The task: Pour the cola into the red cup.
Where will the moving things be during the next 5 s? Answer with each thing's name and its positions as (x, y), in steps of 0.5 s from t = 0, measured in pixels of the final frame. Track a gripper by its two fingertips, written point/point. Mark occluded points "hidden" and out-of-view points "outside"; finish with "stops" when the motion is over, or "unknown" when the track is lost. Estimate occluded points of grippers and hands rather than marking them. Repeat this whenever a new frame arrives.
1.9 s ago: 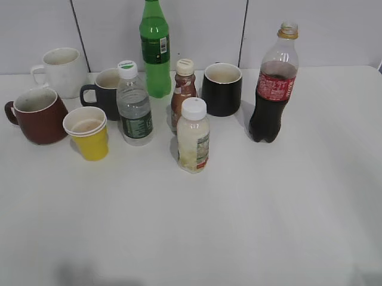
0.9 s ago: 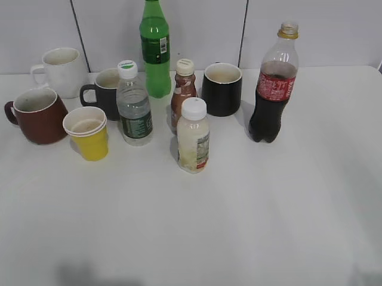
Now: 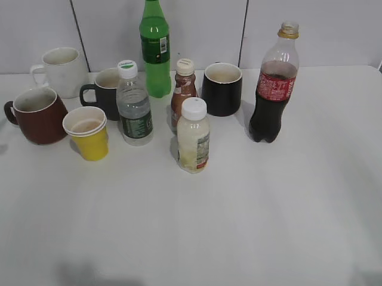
dark red mug: (39, 116) (39, 116) (40, 115) (44, 115) (30, 95) (20, 66) (18, 63) (15, 72) (38, 87) (87, 108) (127, 113)
cola bottle with red label: (274, 87) (274, 87) (274, 87) (274, 87) (274, 87) (274, 87) (274, 86) (275, 85) (270, 71) (260, 54) (251, 46)
robot's left gripper: outside outside/(5, 105) outside/(11, 116) (20, 103)/(32, 107) (10, 90)/(12, 91) outside outside outside outside (60, 91)/(62, 92) (114, 90)/(116, 92)
robot's right gripper: outside outside outside outside outside (347, 54)/outside (274, 104)/(306, 98) (257, 88)/(286, 82) (249, 81)/(270, 76) (240, 59)/(261, 36) (226, 64)/(238, 30)

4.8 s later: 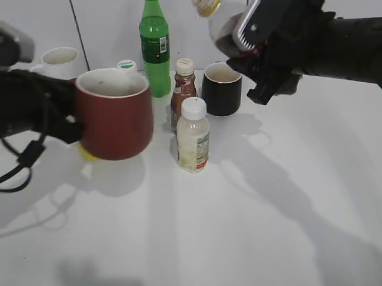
dark red mug: (113, 114) (143, 112) (167, 109) (169, 103) (172, 94) (172, 92) (173, 92) (173, 92) (170, 78) (112, 47) (68, 70)
cola bottle with red label: (254, 46) (249, 47) (245, 44) (247, 31) (249, 15) (249, 12) (249, 11) (248, 9) (245, 24) (254, 23) (282, 46)
robot's left gripper: (88, 89)/(91, 91) (136, 91)/(138, 92) (143, 84)/(145, 86) (145, 75)/(147, 77) (145, 68)/(148, 70) (146, 66)/(148, 68) (146, 66)/(148, 68) (146, 66)/(148, 67) (144, 56)/(146, 57) (80, 31)/(82, 32) outside
robot's right gripper: (232, 60)/(249, 29) (227, 65)/(234, 29) (231, 47)/(235, 9) (233, 32)/outside (234, 20)/outside (234, 14)/outside (234, 12)/outside (234, 11)/outside (230, 35)/outside (239, 15)/outside (277, 63)/(304, 54)

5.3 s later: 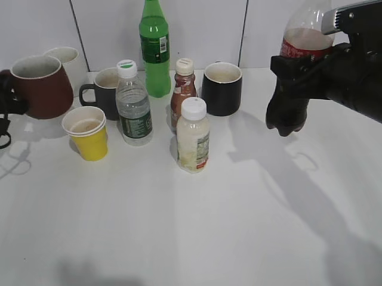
dark red mug: (41, 87) (40, 105) (40, 116) stops
cola bottle with red label: (301, 61) (301, 61) (301, 61) (301, 61) (301, 62) (306, 62) (305, 77) (295, 93) stops
robot's left gripper: (12, 74)/(14, 74) (13, 102)/(15, 102) (15, 105)/(17, 106) (13, 109)/(20, 110) (5, 113)/(17, 115) outside/(3, 120) outside outside outside outside outside
robot's right gripper: (276, 62)/(304, 53) (276, 61)/(304, 53) (276, 61)/(304, 53) (276, 61)/(304, 53) (276, 61)/(304, 53) (293, 49)/(322, 45) (284, 82)/(310, 80) (274, 91)/(299, 87) (277, 69)/(310, 62) outside outside

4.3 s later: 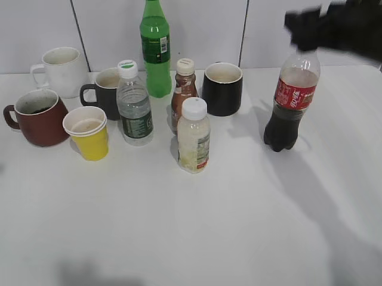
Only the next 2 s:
robot's right gripper: (295, 12)/(333, 4) (377, 20)/outside outside stops

